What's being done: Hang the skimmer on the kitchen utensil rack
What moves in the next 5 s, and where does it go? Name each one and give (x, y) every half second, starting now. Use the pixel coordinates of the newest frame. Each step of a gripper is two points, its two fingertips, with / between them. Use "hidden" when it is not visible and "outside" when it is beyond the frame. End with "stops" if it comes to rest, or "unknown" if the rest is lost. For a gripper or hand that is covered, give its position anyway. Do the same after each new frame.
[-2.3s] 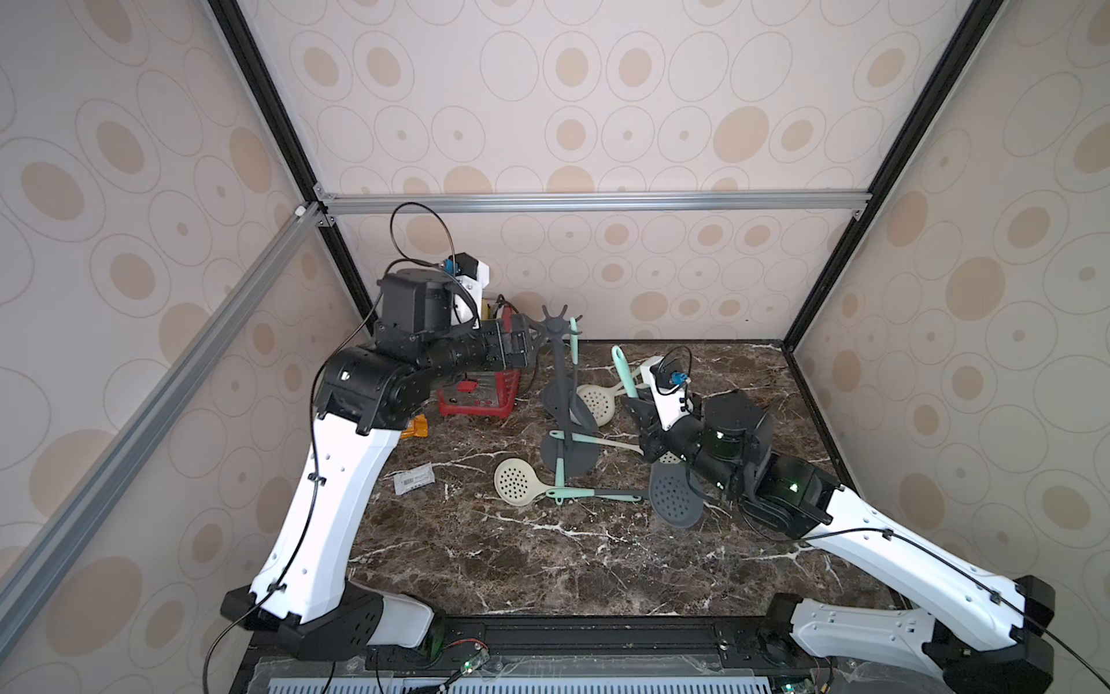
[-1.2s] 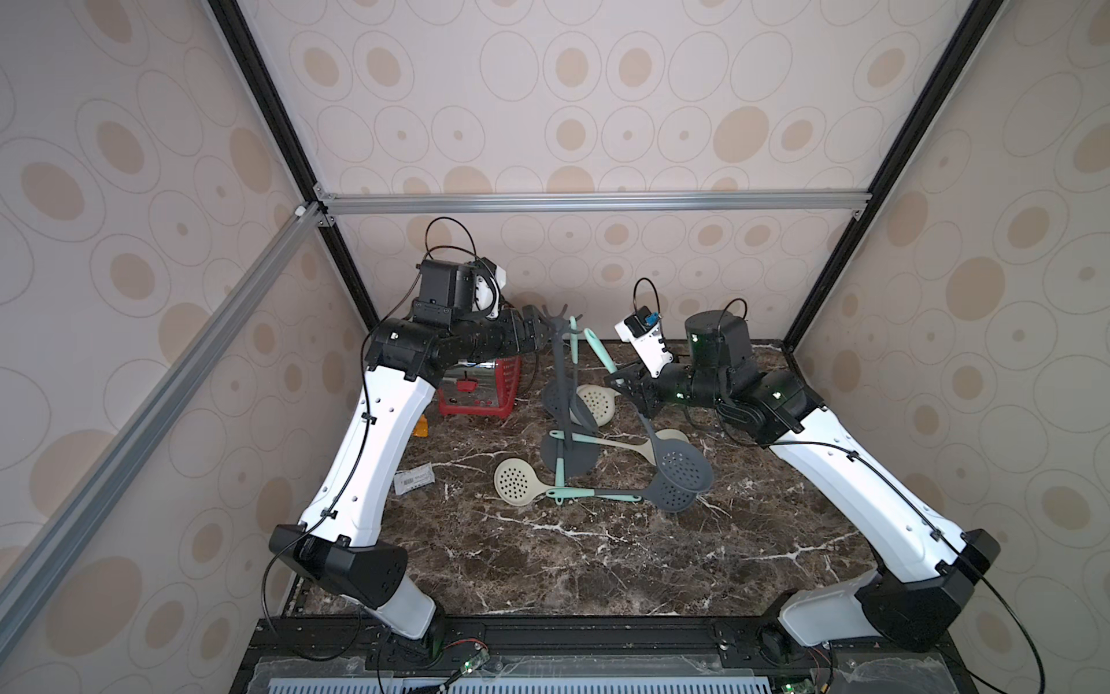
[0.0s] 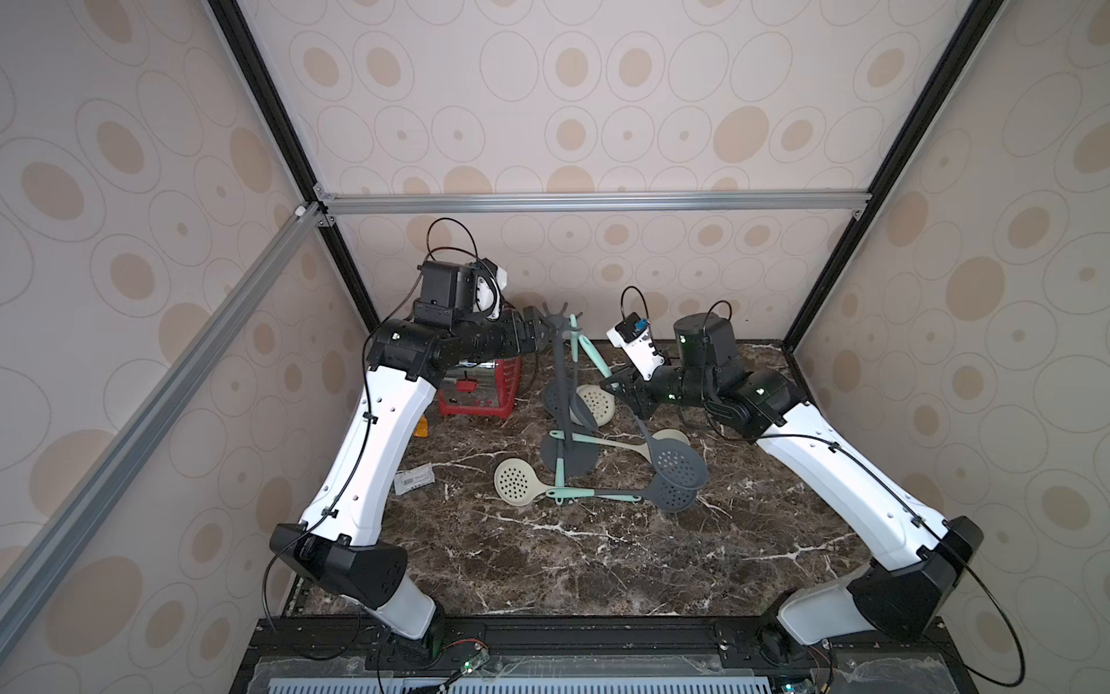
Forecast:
grey skimmer with mint handle: (642, 416) (637, 410) (631, 408) (628, 407) (625, 405) (615, 399) (587, 391) stops
grey skimmer with mint handle: (631, 489) (631, 489) (631, 489) (631, 489) (631, 489) (631, 489) (631, 489) (631, 489) (631, 489) (644, 480) (655, 471)
robot's left gripper: (514, 341)/(552, 330) (514, 341)/(552, 329) (516, 340)/(554, 329) (517, 340)/(554, 328) (518, 341)/(555, 330) (519, 342)/(556, 331) (478, 353)/(522, 354) (502, 485)/(542, 488) (514, 500)/(552, 498) (509, 497)/(545, 495) (496, 479)/(534, 477)
robot's right gripper: (602, 383)/(605, 380) (600, 374)/(604, 371) (596, 374)/(599, 371) (594, 373)/(598, 370) (590, 374)/(594, 371) (587, 374)/(590, 370) (603, 399)/(616, 384) (681, 483)/(708, 480) (685, 485)/(705, 494) (685, 479)/(687, 480) (737, 463)/(740, 464)

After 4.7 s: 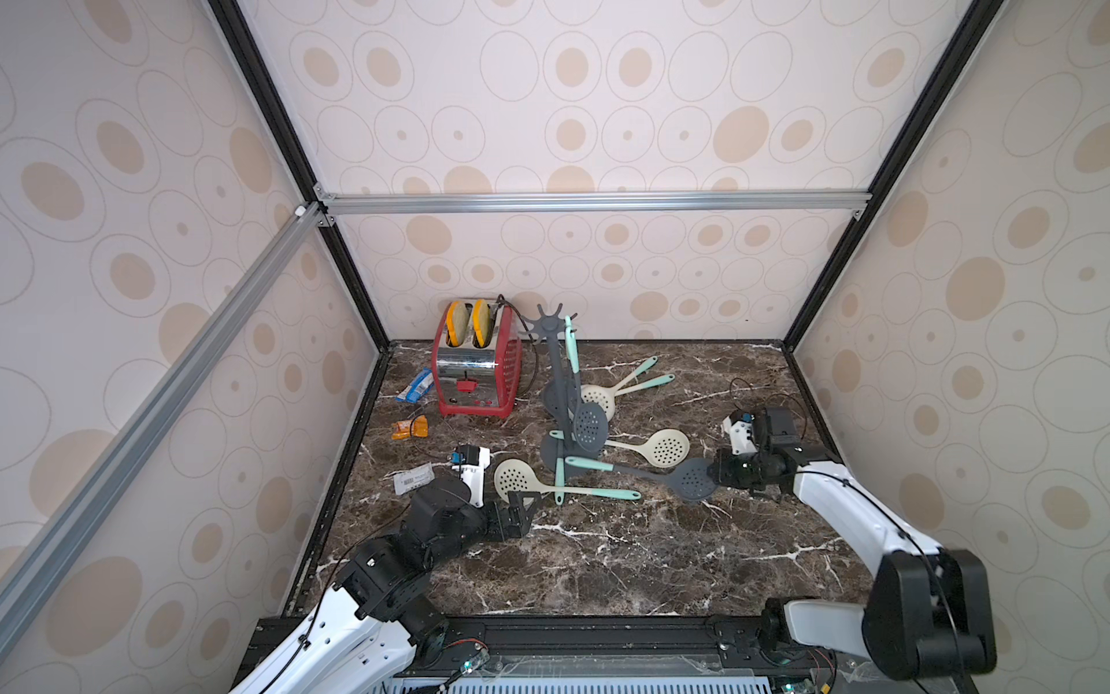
grey skimmer with mint handle: (650, 475) (651, 472) (632, 473) (613, 466) (613, 463) (610, 475) (604, 491) (600, 520) (598, 545) (595, 555) (595, 558)
robot's left gripper: (501, 499)/(539, 496) (501, 466)/(536, 463) (536, 452)/(557, 443) (535, 444)/(547, 438) (534, 439)/(543, 435) (533, 438)/(541, 434) (535, 442)/(537, 441) (564, 447)/(567, 449) (568, 461)/(570, 464) stops
robot's right gripper: (708, 471)/(710, 471) (732, 471)/(734, 471) (695, 480)/(697, 481) (684, 468)/(685, 469) (681, 471)/(682, 472) (676, 475)/(677, 476) (668, 477)/(688, 477) (633, 491)/(642, 462) (567, 503)/(568, 485) (579, 493)/(580, 471) (554, 523)/(551, 503)

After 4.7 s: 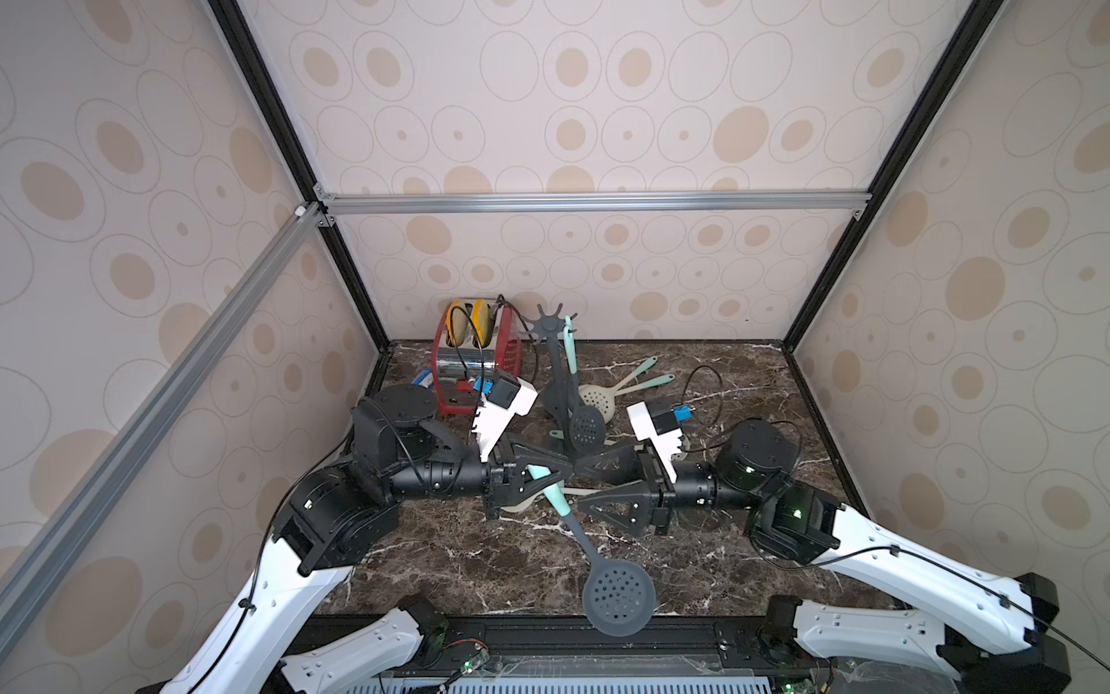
grey skimmer with mint handle: (595, 555) (595, 560) (614, 538) (621, 463) (604, 437) (600, 437) (598, 439) (593, 435) (583, 425) (574, 416) (572, 415)
robot's left gripper: (568, 467)/(570, 471) (566, 468)/(567, 472) (521, 432)/(554, 461) (482, 358)/(532, 360) (501, 328)/(533, 311) (522, 330)/(535, 323) (528, 333)/(538, 328) (529, 333)/(538, 327) (531, 336)/(543, 330) (485, 348)/(518, 350) (497, 400)/(523, 403)
robot's right gripper: (580, 504)/(575, 475) (553, 518)/(552, 508) (580, 492)/(581, 490) (591, 412)/(591, 411) (574, 384)/(574, 384) (571, 385)/(572, 385) (570, 386)/(570, 386) (570, 391)/(570, 391) (566, 390)/(567, 390) (593, 391)/(601, 386) (650, 433)/(682, 409)

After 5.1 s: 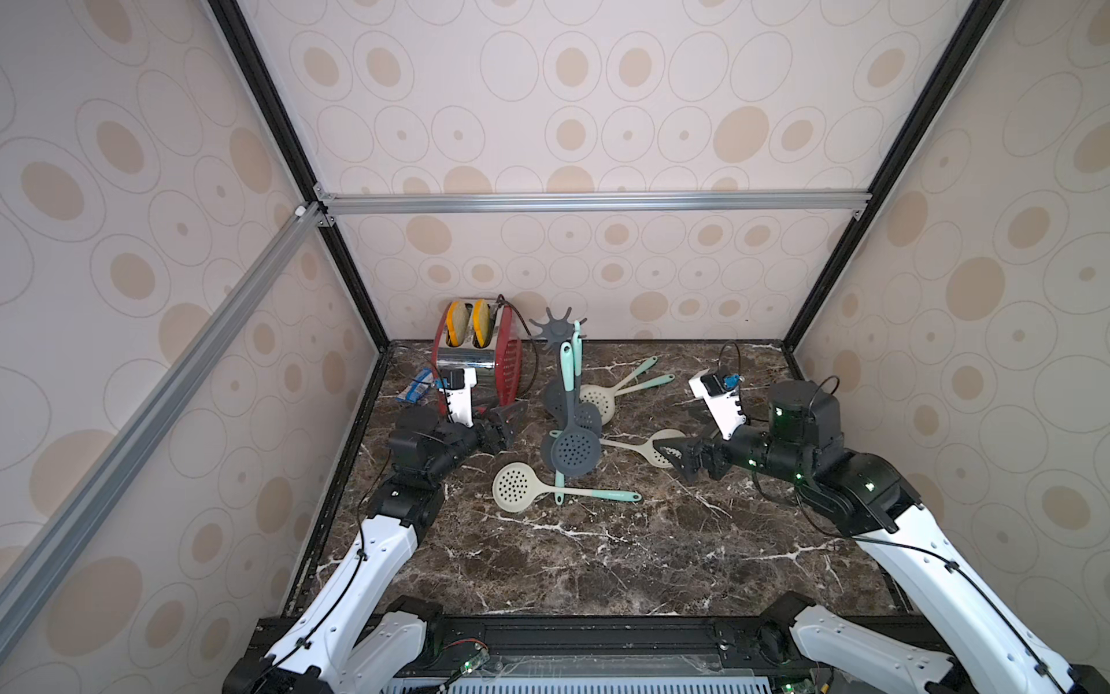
grey skimmer with mint handle: (572, 415) (572, 415) (573, 414) (575, 414) (586, 416) (602, 401) (591, 400) (602, 397) stops
cream skimmer with mint handle: (558, 489) (558, 489) (558, 490) (560, 491) (569, 494) (573, 489) (574, 488) (572, 489) (572, 489) (572, 489) (589, 492)
robot's left gripper: (501, 400)/(525, 404) (546, 396)/(561, 407) (564, 388)/(575, 399) (572, 392)/(576, 398) (572, 395)/(579, 400) (565, 384)/(573, 385) (540, 387)/(572, 382) (486, 423)/(535, 417) (478, 474)/(516, 466) (497, 493)/(523, 484) (535, 491)/(555, 489)
robot's right gripper: (654, 439)/(686, 415) (653, 461)/(680, 430) (656, 468)/(683, 435) (656, 469)/(683, 437) (660, 467)/(694, 443) (677, 458)/(720, 448) (678, 473)/(720, 462) (662, 464)/(701, 459) (654, 467)/(684, 468) (623, 500)/(646, 498) (641, 495)/(664, 492)

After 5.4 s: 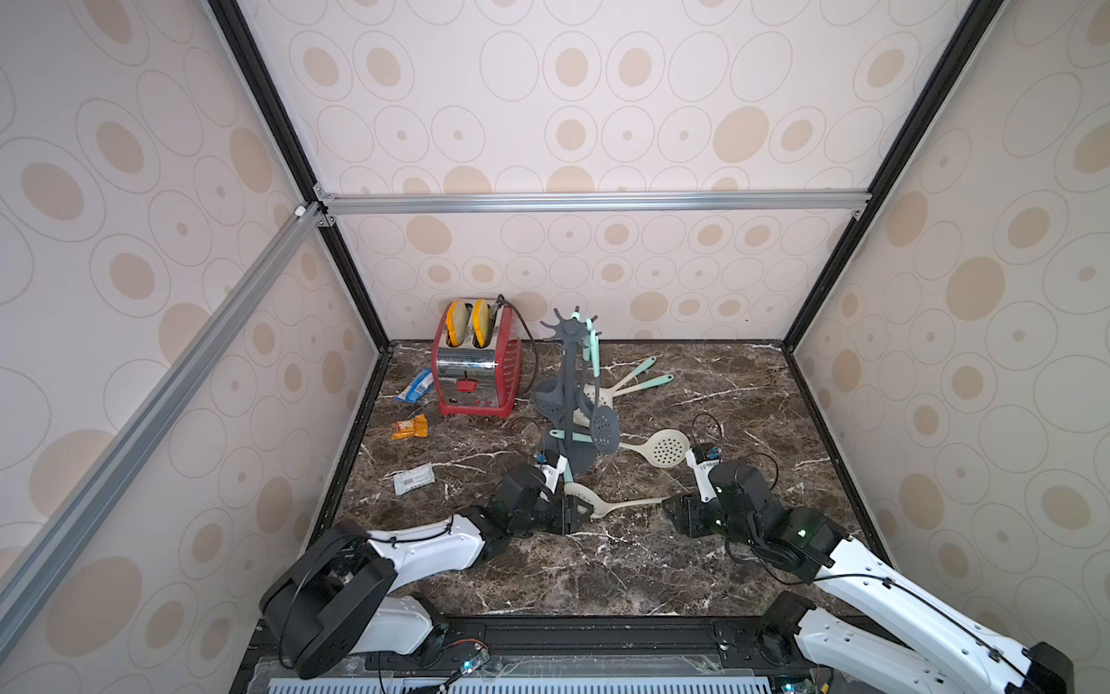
grey skimmer with mint handle: (557, 441) (557, 441) (557, 441) (557, 441) (557, 441) (557, 441) (554, 442) (522, 449) (538, 467) stops
robot's left gripper: (575, 509)/(594, 510) (563, 492)/(590, 494) (540, 498)/(564, 495) (550, 485)/(574, 483) (551, 484)/(575, 484) (540, 486)/(559, 484) (549, 479)/(557, 479) (518, 493)/(525, 491) (497, 496)/(497, 496) (514, 508)/(540, 507) (530, 493)/(550, 494)
robot's right gripper: (664, 502)/(686, 501) (667, 504)/(687, 504) (671, 497)/(690, 494) (687, 499)/(707, 496) (695, 503)/(716, 500) (698, 504)/(719, 501) (702, 507)/(724, 504) (703, 507)/(724, 505) (700, 503)/(723, 500) (672, 496)/(694, 487) (641, 522)/(661, 503)

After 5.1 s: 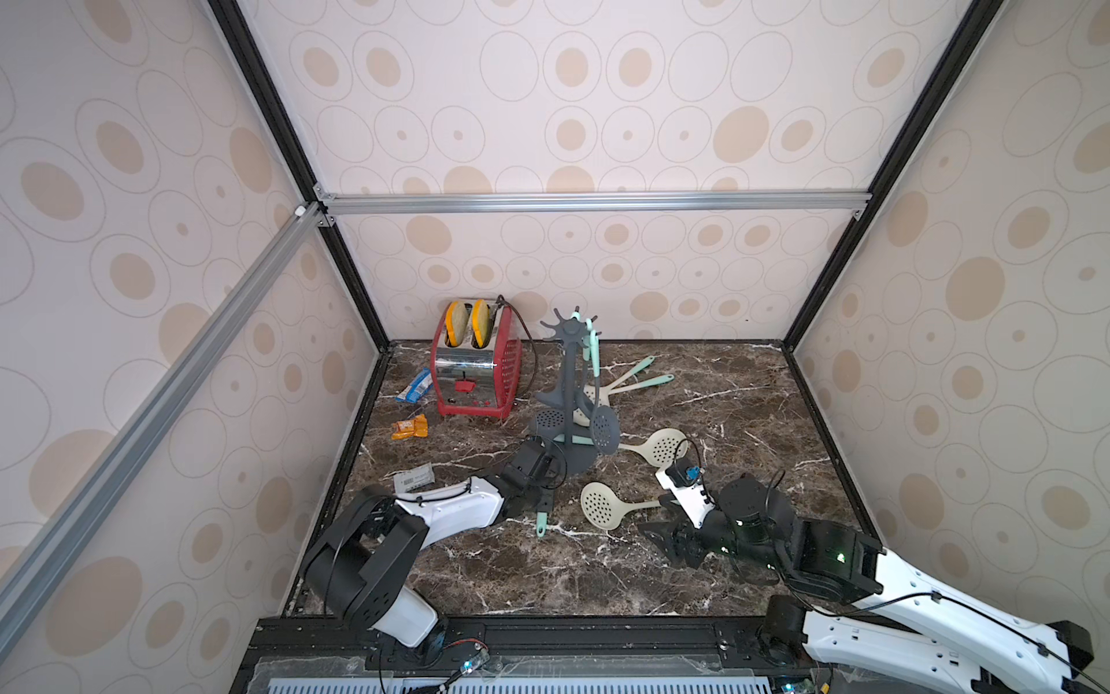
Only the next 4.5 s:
grey skimmer with mint handle: (546, 467) (545, 468) (515, 477) (496, 508) (513, 510) (531, 512) (542, 511) (570, 496) (594, 459) (592, 451)
robot's left gripper: (534, 492)/(553, 492) (543, 477)/(547, 477) (512, 490)/(517, 490) (495, 519)/(499, 519) (517, 526)/(522, 527) (525, 527)/(529, 529) (531, 526)/(535, 527) (502, 466)/(539, 495) (511, 409)/(551, 430) (562, 385)/(587, 401)
robot's right gripper: (639, 524)/(660, 503) (654, 515)/(676, 497) (671, 509)/(696, 494) (640, 531)/(656, 486) (608, 505)/(604, 456) (580, 465)/(582, 424) (575, 459)/(575, 451) (616, 479)/(617, 475) (628, 487)/(631, 486) (605, 487)/(607, 486)

